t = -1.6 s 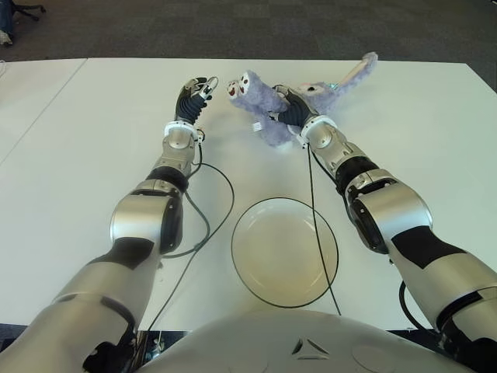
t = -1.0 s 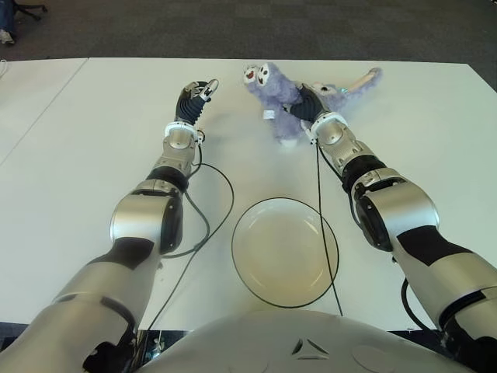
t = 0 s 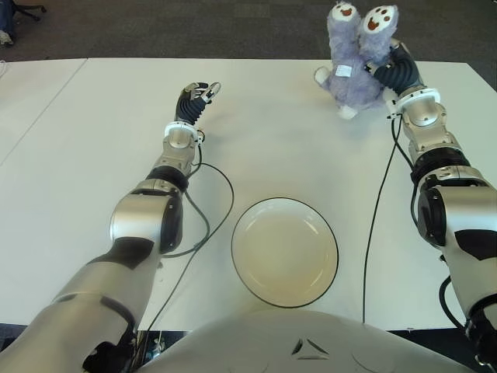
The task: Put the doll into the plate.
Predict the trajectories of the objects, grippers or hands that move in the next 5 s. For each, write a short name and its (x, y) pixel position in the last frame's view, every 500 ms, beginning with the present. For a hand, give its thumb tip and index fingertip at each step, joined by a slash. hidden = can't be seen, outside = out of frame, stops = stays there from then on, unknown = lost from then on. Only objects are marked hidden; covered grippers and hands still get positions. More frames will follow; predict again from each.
purple plush rabbit doll: (360, 67) (376, 36) (379, 28) (367, 52) (355, 79) (335, 120) (315, 160) (306, 178) (297, 195) (288, 200) (278, 205)
right robot hand: (366, 67)/(382, 41) (399, 25)/(415, 15) (408, 17)/(431, 0) (386, 52)/(420, 8) (374, 82)/(398, 36) (359, 123)/(364, 76) (345, 163)/(330, 117) (339, 183)/(316, 139) (334, 204)/(303, 162) (322, 211)/(288, 172) (310, 220)/(273, 183)

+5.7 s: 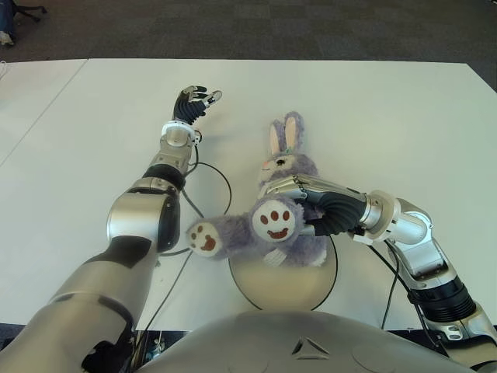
purple plush rabbit doll: (276, 210) (276, 209) (278, 200) (279, 192) (280, 180) (288, 147) (290, 141) stops
white plate with dark rim: (283, 257) (283, 257) (283, 245) (283, 236) (284, 223) (287, 180) (283, 175) stops
right robot hand: (295, 232)/(266, 191) (287, 235)/(262, 197) (280, 246)/(255, 197) (289, 257)/(245, 187) (284, 238)/(244, 174) (276, 191)/(256, 138) (291, 167)/(257, 117) (294, 156)/(259, 105) (298, 145)/(262, 93) (328, 85)/(290, 40) (385, 5)/(362, 0)

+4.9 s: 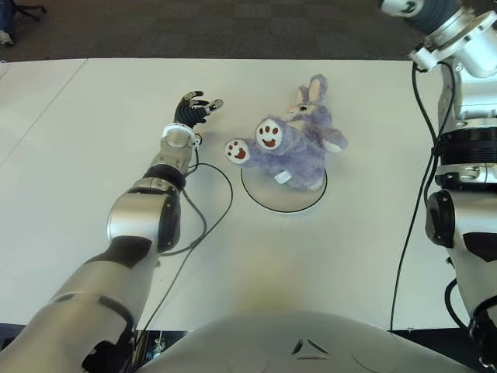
left robot hand: (222, 101)/(203, 93) (223, 101)/(203, 93) (222, 99)/(203, 93) (210, 85)/(187, 74) (208, 64)/(185, 54) (207, 81)/(187, 70) (212, 104)/(195, 92) (213, 115)/(198, 102) (212, 118)/(197, 106) (215, 122)/(194, 109) (218, 124)/(193, 110)
right robot hand: (381, 6)/(353, 0) (400, 2)/(395, 0) (403, 31)/(412, 6) (366, 72)/(382, 58) (346, 79)/(367, 62) (350, 76)/(369, 63) (331, 101)/(347, 86) (327, 115)/(343, 96) (325, 120)/(336, 106) (325, 120)/(337, 109) (331, 118)/(342, 110)

